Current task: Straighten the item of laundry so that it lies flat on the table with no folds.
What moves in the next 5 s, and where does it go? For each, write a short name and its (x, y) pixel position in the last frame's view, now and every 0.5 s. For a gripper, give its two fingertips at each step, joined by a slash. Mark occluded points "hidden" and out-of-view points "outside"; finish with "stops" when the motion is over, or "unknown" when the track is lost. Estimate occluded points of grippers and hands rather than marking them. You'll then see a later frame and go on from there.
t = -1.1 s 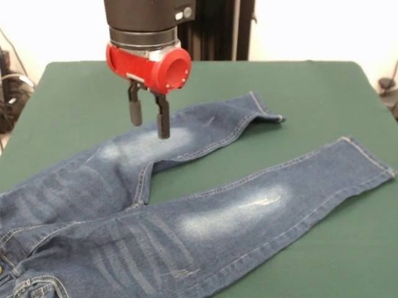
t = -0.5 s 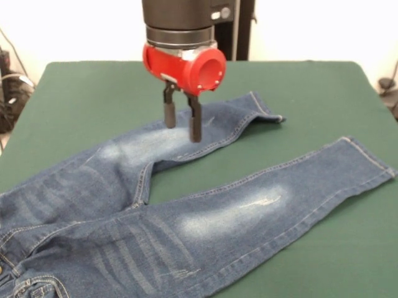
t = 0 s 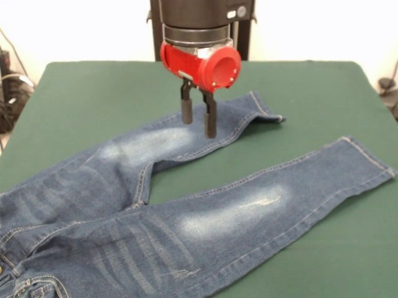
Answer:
gripper: (209, 138)/(192, 127) (220, 119)/(203, 108) (213, 109)/(198, 99) (187, 107)/(175, 97) (174, 104)/(164, 93) (168, 105)/(159, 95) (164, 110)/(155, 99) (167, 117)/(158, 105) (169, 112)/(162, 101) (171, 109)/(163, 98) (173, 109)/(165, 98)

